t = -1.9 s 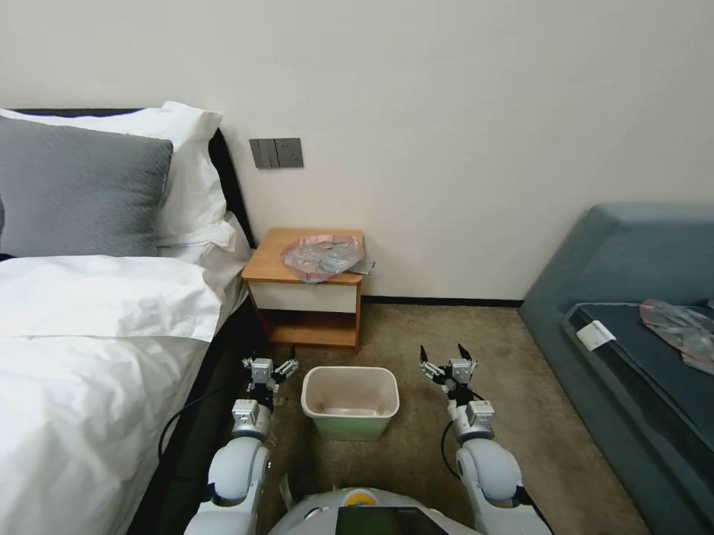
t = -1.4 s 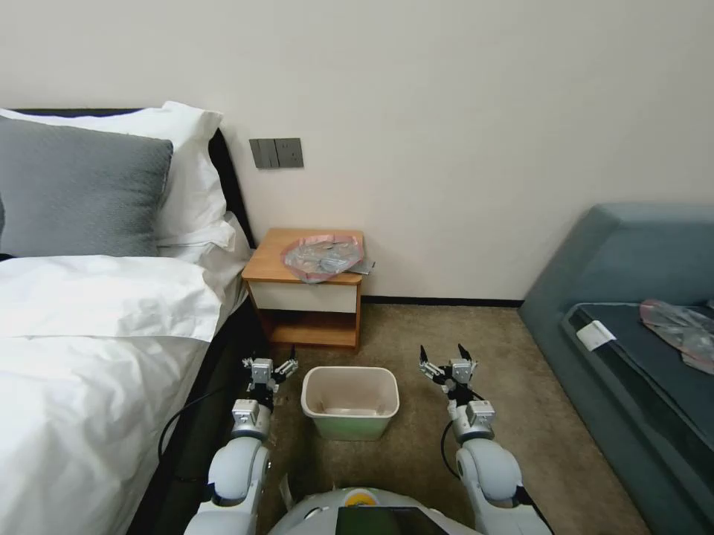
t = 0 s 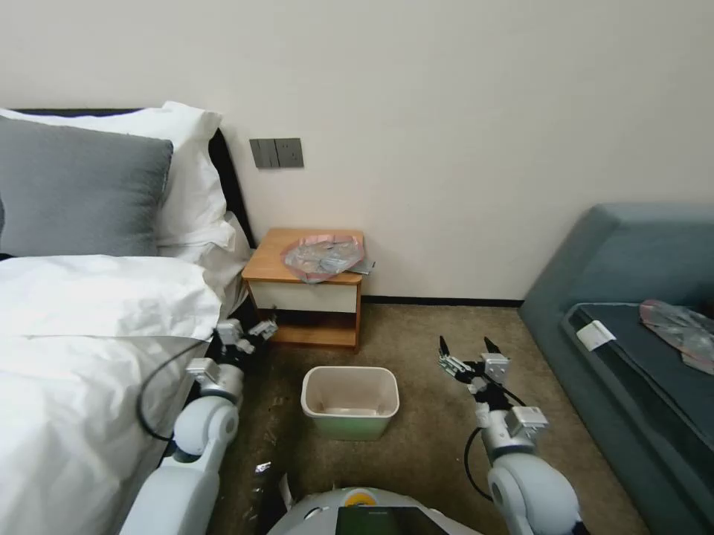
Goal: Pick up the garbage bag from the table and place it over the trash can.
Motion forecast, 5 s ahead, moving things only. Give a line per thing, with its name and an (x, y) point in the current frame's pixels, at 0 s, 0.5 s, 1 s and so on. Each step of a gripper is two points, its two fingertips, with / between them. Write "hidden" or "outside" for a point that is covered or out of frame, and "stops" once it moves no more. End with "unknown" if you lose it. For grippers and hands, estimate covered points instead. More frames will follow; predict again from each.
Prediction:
gray garbage bag with pink rim: (325, 257) (325, 257) (325, 257) (325, 257) (325, 257) (325, 257) (323, 257) (324, 262) (317, 289) (310, 341) (309, 381)
robot's left gripper: (241, 308)/(275, 305) (256, 320)/(288, 317) (257, 316)/(289, 312) (263, 319)/(294, 316) (257, 321)/(289, 317) (255, 321)/(287, 317) (255, 321)/(287, 316) (244, 317)/(275, 310) (231, 313)/(262, 303) (225, 305)/(255, 293) (228, 307)/(258, 295)
robot's right gripper: (484, 338)/(441, 337) (464, 298)/(425, 307) (416, 266)/(395, 290) (389, 255)/(380, 279) (380, 250)/(371, 275) (370, 254)/(365, 269) (363, 260)/(363, 261) (368, 259)/(367, 259) (361, 280)/(361, 280) (354, 330)/(354, 330) (352, 378)/(352, 378)

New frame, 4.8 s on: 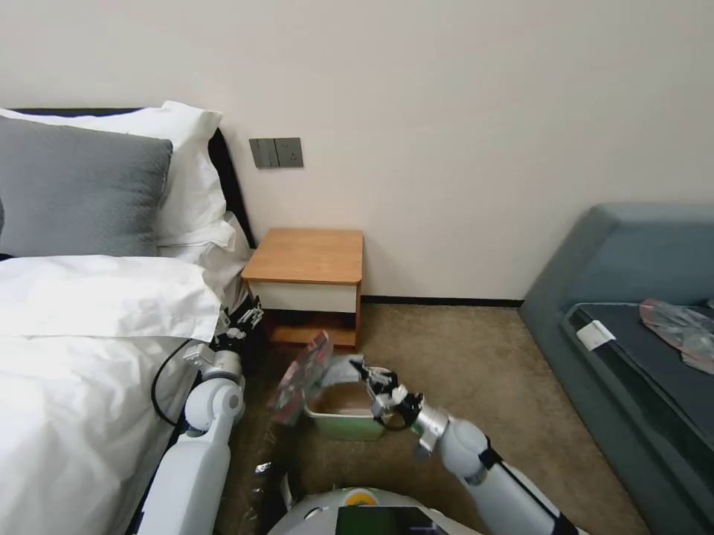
gray garbage bag with pink rim: (309, 377) (309, 388) (318, 392) (317, 395) (317, 394) (316, 394) (320, 395) (325, 395) (327, 395) stops
robot's left gripper: (228, 308)/(257, 295) (229, 307)/(259, 295) (232, 309)/(262, 298) (232, 306)/(263, 295) (242, 316)/(275, 308) (269, 320)/(304, 315) (291, 371)/(325, 371) (281, 377)/(315, 375) (283, 381)/(315, 379) (291, 385)/(320, 383) (298, 385)/(321, 383)
robot's right gripper: (351, 364)/(351, 364) (357, 374)/(357, 374) (377, 370)/(371, 383) (388, 361)/(373, 392) (406, 349)/(390, 381) (413, 333)/(393, 364) stops

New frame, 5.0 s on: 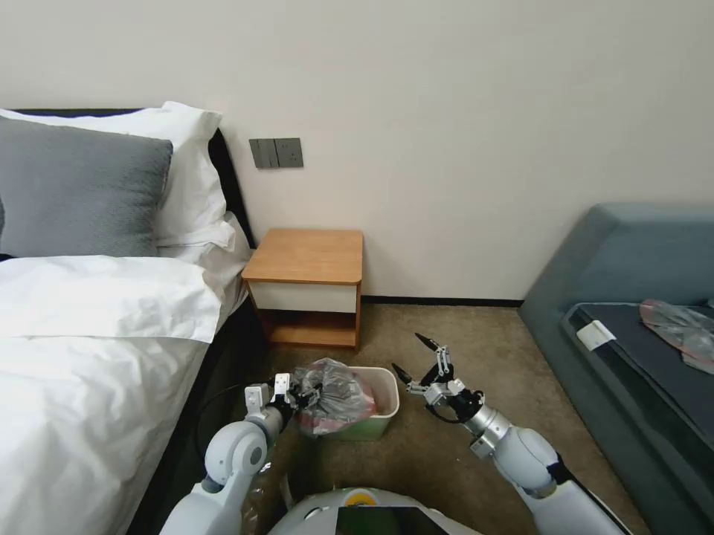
gray garbage bag with pink rim: (332, 396) (327, 397) (324, 375) (322, 358) (322, 358) (321, 359) (321, 359) (324, 359) (326, 360) (330, 359) (334, 356)
green and white trash can: (350, 402) (348, 402) (346, 377) (344, 357) stops
robot's left gripper: (298, 385)/(321, 383) (306, 386)/(311, 386) (303, 379)/(305, 379) (300, 339)/(302, 339) (301, 338)/(303, 338) (301, 341)/(303, 341) (301, 340)/(303, 340) (300, 341)/(302, 341) (300, 342)/(302, 342) (303, 346)/(305, 346) (299, 333)/(301, 333)
robot's right gripper: (417, 335)/(393, 365) (418, 335)/(394, 365) (421, 327)/(389, 356) (371, 337)/(339, 363) (356, 340)/(325, 353) (354, 341)/(329, 350) (347, 344)/(338, 348) (344, 344)/(344, 344) (343, 335)/(343, 335) (365, 314)/(365, 314) (395, 318)/(394, 318)

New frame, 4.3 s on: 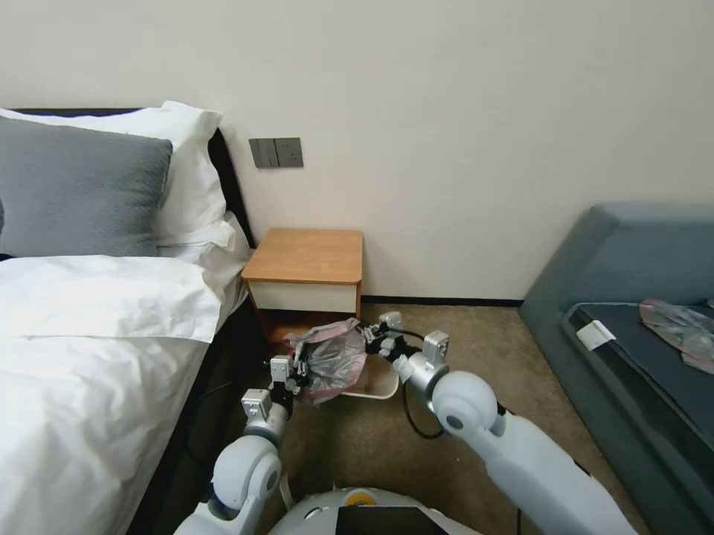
gray garbage bag with pink rim: (328, 360) (332, 357) (337, 354) (338, 352) (328, 333) (322, 352) (326, 352) (330, 351) (334, 350) stops
green and white trash can: (347, 366) (346, 362) (345, 358) (343, 356) (327, 337) (319, 348) (324, 347) (329, 346) (332, 345) (332, 342) (332, 338)
robot's left gripper: (304, 347)/(306, 347) (300, 337)/(301, 337) (298, 329)/(300, 329) (297, 330)/(298, 330) (281, 332)/(282, 332) (274, 342)/(276, 342) (279, 337)/(280, 336) (285, 338)/(286, 338) stops
robot's right gripper: (352, 319)/(351, 319) (389, 315)/(389, 315) (399, 327)/(399, 327) (407, 341)/(397, 348) (421, 346)/(397, 364) (427, 333)/(395, 354) (383, 320)/(372, 357) (377, 324)/(370, 359) (368, 334)/(365, 360) (370, 350)/(371, 356) (371, 356)/(371, 356)

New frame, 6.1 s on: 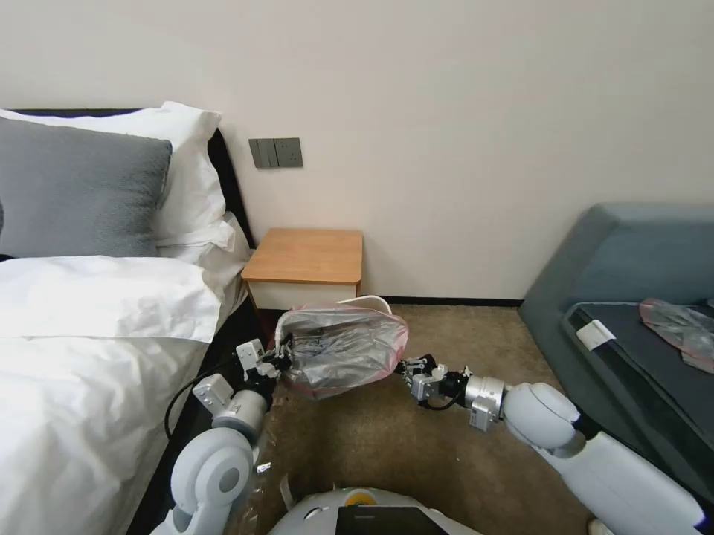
gray garbage bag with pink rim: (340, 350) (328, 347) (331, 346) (334, 347) (334, 348) (336, 349) (341, 348) (346, 345) (344, 343) (339, 338) (338, 327)
green and white trash can: (335, 331) (322, 334) (327, 334) (329, 334) (330, 336) (333, 339) (338, 344) (342, 346) (342, 342) (338, 335) (336, 326)
robot's left gripper: (289, 334)/(290, 334) (278, 332)/(279, 331) (282, 330)/(284, 329) (284, 330)/(285, 330) (284, 333)/(285, 332) (285, 334)/(286, 333) (292, 336)/(293, 335) (293, 335)/(294, 335) (292, 324)/(293, 324) (287, 319)/(289, 318) (287, 313)/(288, 312)
robot's right gripper: (383, 362)/(383, 362) (371, 380)/(368, 397) (415, 313)/(385, 332) (408, 320)/(382, 333) (395, 325)/(387, 329) (392, 326)/(392, 326) (402, 319)/(402, 319) (408, 317)/(408, 317) (403, 332)/(403, 332) (400, 338)/(400, 339) (396, 343)/(396, 343)

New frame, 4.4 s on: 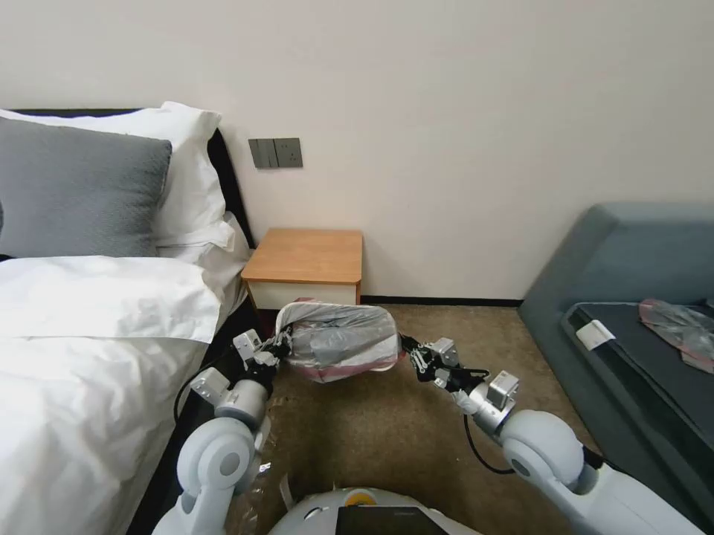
gray garbage bag with pink rim: (339, 340) (338, 329) (338, 318) (337, 311) (335, 314) (335, 317) (335, 317) (335, 317) (335, 316) (335, 313) (343, 318)
green and white trash can: (338, 337) (336, 327) (335, 318) (333, 312) (332, 315) (331, 317) (331, 317) (331, 316) (331, 314) (331, 312) (341, 317)
robot's right gripper: (398, 338)/(397, 338) (399, 341)/(399, 341) (400, 343)/(400, 343) (408, 334)/(405, 336) (404, 321)/(383, 326) (403, 320)/(383, 314) (402, 309)/(390, 298) (397, 307)/(389, 298) (394, 299)/(393, 298) (395, 303)/(394, 303) (398, 311)/(398, 311)

